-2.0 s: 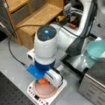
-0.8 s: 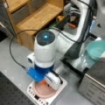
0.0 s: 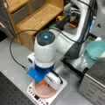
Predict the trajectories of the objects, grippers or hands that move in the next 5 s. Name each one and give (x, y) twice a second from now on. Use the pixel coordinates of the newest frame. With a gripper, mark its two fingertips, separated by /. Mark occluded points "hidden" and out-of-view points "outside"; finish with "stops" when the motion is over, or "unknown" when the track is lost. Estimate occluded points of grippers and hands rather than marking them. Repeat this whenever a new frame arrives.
orange toy carrot: (43, 81) (42, 82) (42, 82) (42, 81) (44, 77) (46, 72) (49, 68) (49, 64) (51, 61) (53, 61) (53, 59)
gripper: (39, 75)/(49, 85) (41, 77)/(47, 82) (42, 78)/(46, 82) (41, 77)/(46, 81) (43, 72)/(48, 77) (45, 67)/(51, 71) (48, 63)/(53, 68) (48, 58)/(54, 63) (50, 57)/(55, 62) (53, 56)/(57, 62) (55, 55)/(57, 61)

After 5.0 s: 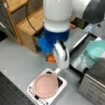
orange toy carrot: (53, 59) (58, 50) (60, 45) (60, 43) (67, 40) (73, 37) (75, 37) (77, 36) (82, 35) (87, 33) (90, 32)
gripper: (55, 55)/(57, 61) (58, 46)/(60, 52) (61, 41)/(61, 47) (60, 40)/(59, 46) (67, 37)/(66, 42) (74, 35)/(73, 40) (75, 35)/(72, 40) (78, 34)/(74, 38) (82, 32)/(79, 37) (88, 30)/(85, 34) (91, 30)/(88, 34)

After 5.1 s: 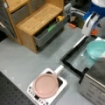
orange toy carrot: (91, 32) (95, 34) (100, 38) (101, 41) (100, 43) (97, 52) (94, 48) stops
gripper: (92, 30)/(89, 33) (95, 31)/(92, 35) (101, 36)/(98, 40) (101, 38)/(99, 42) (101, 40)/(98, 44) (102, 39)/(98, 46) (103, 39)/(97, 47) (103, 39)/(97, 47) (103, 38)/(97, 46) (102, 35)/(98, 44) (96, 28)/(96, 38)

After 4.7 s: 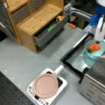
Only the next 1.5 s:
gripper: (101, 31)/(98, 41) (93, 27)/(95, 37) (84, 24)/(91, 34) (75, 24)/(85, 33)

